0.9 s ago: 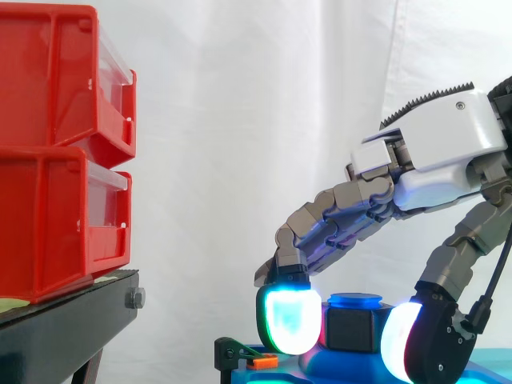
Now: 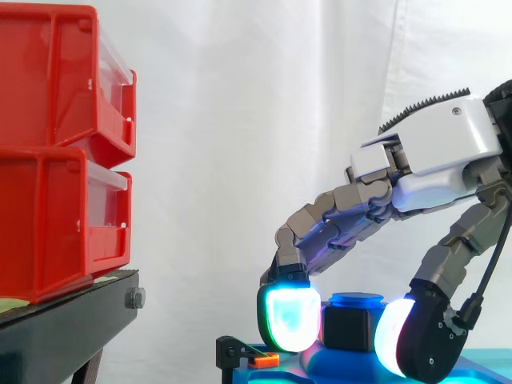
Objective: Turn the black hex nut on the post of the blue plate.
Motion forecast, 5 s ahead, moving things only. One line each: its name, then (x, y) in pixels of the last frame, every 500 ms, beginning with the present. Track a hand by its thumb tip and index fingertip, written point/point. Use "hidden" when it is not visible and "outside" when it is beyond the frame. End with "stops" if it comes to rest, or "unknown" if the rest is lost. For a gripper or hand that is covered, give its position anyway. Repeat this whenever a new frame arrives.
five-fingered robot hand: (395, 365)/(293, 343) (394, 364)/(293, 342) (391, 360)/(293, 342) (377, 288)/(291, 294) (409, 184)/(321, 186) (474, 87)/(373, 59) (503, 92)/(405, 51) (509, 166)/(423, 122) (510, 196)/(427, 151) (510, 196)/(420, 152) (510, 196)/(419, 152)

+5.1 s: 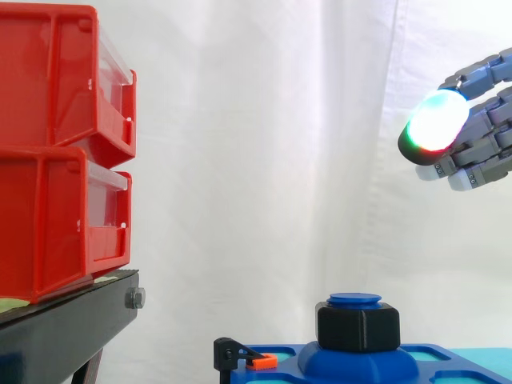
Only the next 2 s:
five-fingered robot hand: (510, 196)/(419, 152) (510, 196)/(413, 151) (510, 196)/(408, 149) stops

